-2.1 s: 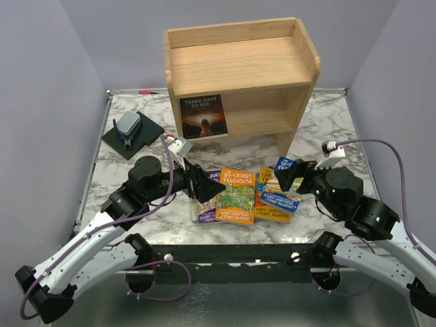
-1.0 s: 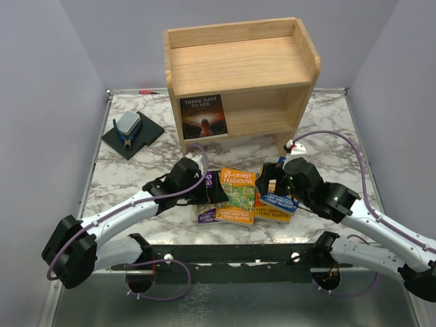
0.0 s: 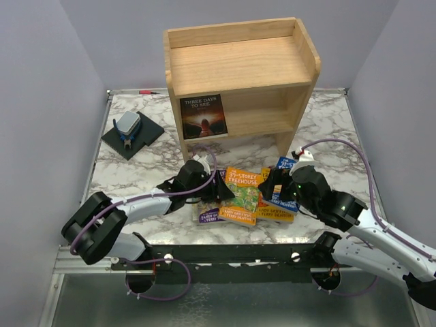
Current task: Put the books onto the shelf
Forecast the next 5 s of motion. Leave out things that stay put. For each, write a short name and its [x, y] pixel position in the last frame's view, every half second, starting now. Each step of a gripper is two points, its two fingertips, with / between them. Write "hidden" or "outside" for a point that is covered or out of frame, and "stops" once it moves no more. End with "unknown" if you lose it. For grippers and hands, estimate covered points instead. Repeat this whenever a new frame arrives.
orange 39-Storey Treehouse book: [240, 196] [242, 198] [248, 183] [252, 166] [252, 159] [250, 153] [248, 150] [248, 147] [251, 142] [251, 123] [239, 93]
robot's left gripper: [226, 198]/[234, 196] [230, 198]/[232, 198] [236, 184]/[238, 184] [237, 169]/[239, 169] [235, 162]/[236, 162] [233, 158]/[234, 158] [230, 155]/[231, 155] [230, 151]/[232, 151] [231, 148]/[234, 149] [214, 132]/[231, 139] [193, 140]/[213, 155]
robot's right gripper: [260, 185]/[282, 183] [261, 185]/[283, 184] [266, 183]/[287, 182] [263, 184]/[280, 182] [255, 188]/[264, 182] [256, 188]/[258, 182] [256, 180]/[257, 177] [253, 173]/[254, 173] [258, 171]/[259, 170] [261, 157]/[262, 155] [243, 122]/[245, 121]

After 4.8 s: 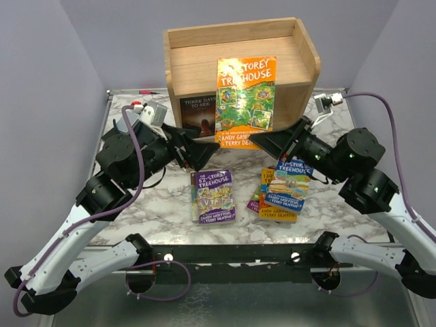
orange 39-Storey Treehouse book: [245, 103] [229, 78] [216, 73] [206, 75] [203, 77] [203, 78] [203, 78] [203, 77] [200, 74] [197, 67] [196, 65]
robot's left gripper: [198, 132]/[218, 142] [196, 155]/[213, 175] [204, 168]/[218, 188] [205, 175]/[218, 195] [205, 177]/[218, 197] stops
robot's right gripper: [251, 135]/[253, 134] [235, 107]/[237, 108] [216, 102]/[219, 104] [214, 96]/[216, 98] [206, 91]/[216, 100] [225, 95]/[240, 99] [231, 110]/[246, 102] [227, 111]/[238, 100] [224, 102]/[231, 96] [219, 94]/[225, 89] [217, 88]/[223, 84]

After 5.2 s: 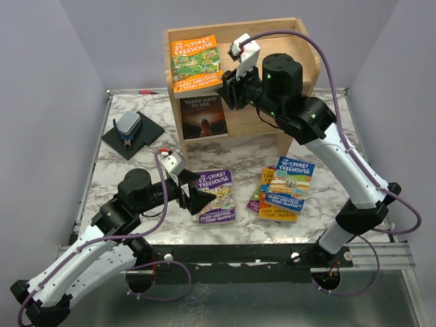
blue 91-Storey Treehouse book: [290, 185] [290, 185] [290, 185] [290, 185] [290, 185] [290, 185] [290, 185] [292, 185] [297, 177] [289, 168] [278, 158]
robot's left gripper: [202, 176]/[216, 195] [204, 177]/[219, 193] [217, 177]/[232, 189] [237, 189]/[254, 196] [254, 189]/[272, 195] [265, 191]/[276, 194] [269, 193]/[273, 194] [268, 192]/[274, 194] [264, 188]/[281, 191] [263, 184]/[279, 186] [256, 180]/[268, 183]
robot's right gripper: [216, 90]/[224, 83] [240, 112]/[259, 102] [278, 163]/[302, 165] [289, 183]/[309, 195] [293, 195]/[310, 210] [292, 196]/[306, 212] [296, 199]/[301, 207] [301, 200]/[302, 202] [308, 191]/[311, 193] [303, 183]/[305, 184] [296, 176]/[298, 176]

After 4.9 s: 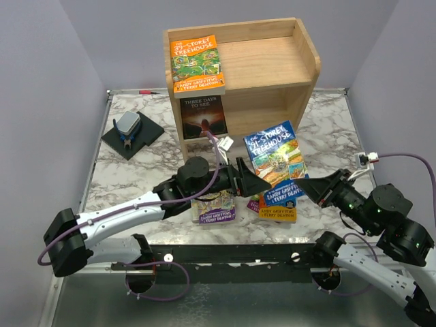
blue 91-Storey Treehouse book: [278, 163] [277, 136] [255, 103] [225, 73] [208, 65] [201, 67] [200, 68] [201, 69] [202, 69] [202, 69] [198, 65]
robot's left gripper: [258, 182]/[271, 185] [240, 173]/[253, 181] [210, 169]/[228, 185] [201, 175]/[220, 193] [199, 179]/[217, 197] stops
robot's right gripper: [297, 178]/[299, 178] [302, 160]/[304, 159] [280, 123]/[282, 123] [249, 93]/[251, 94] [227, 84]/[230, 85] [221, 81]/[224, 84] [218, 75]/[227, 82] [228, 75]/[244, 76] [227, 92]/[242, 79] [219, 101]/[232, 88] [216, 98]/[225, 90]

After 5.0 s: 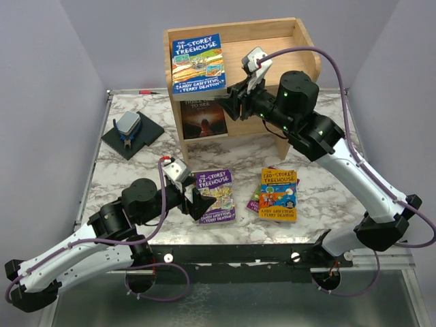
robot's right gripper: [216, 98]/[224, 90] [214, 91]/[222, 84] [220, 94]/[234, 81] [235, 53]/[236, 53] [224, 52]/[224, 52] [220, 46]/[220, 46] [222, 44]/[222, 44] [226, 49]/[226, 49] [222, 56]/[222, 56] [221, 54]/[221, 54] [224, 52]/[224, 52]

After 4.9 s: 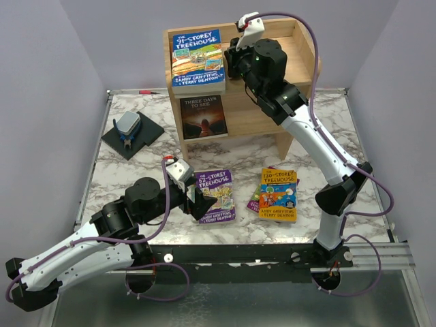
robot's right gripper: [224, 52]/[224, 52] [225, 48]/[225, 48] [221, 47]/[221, 47] [217, 45]/[217, 45] [226, 53]/[226, 53] [243, 70]/[243, 70] [210, 106]/[210, 106] [202, 103]/[202, 103] [197, 94]/[197, 94] [194, 90]/[194, 90] [211, 88]/[211, 88]

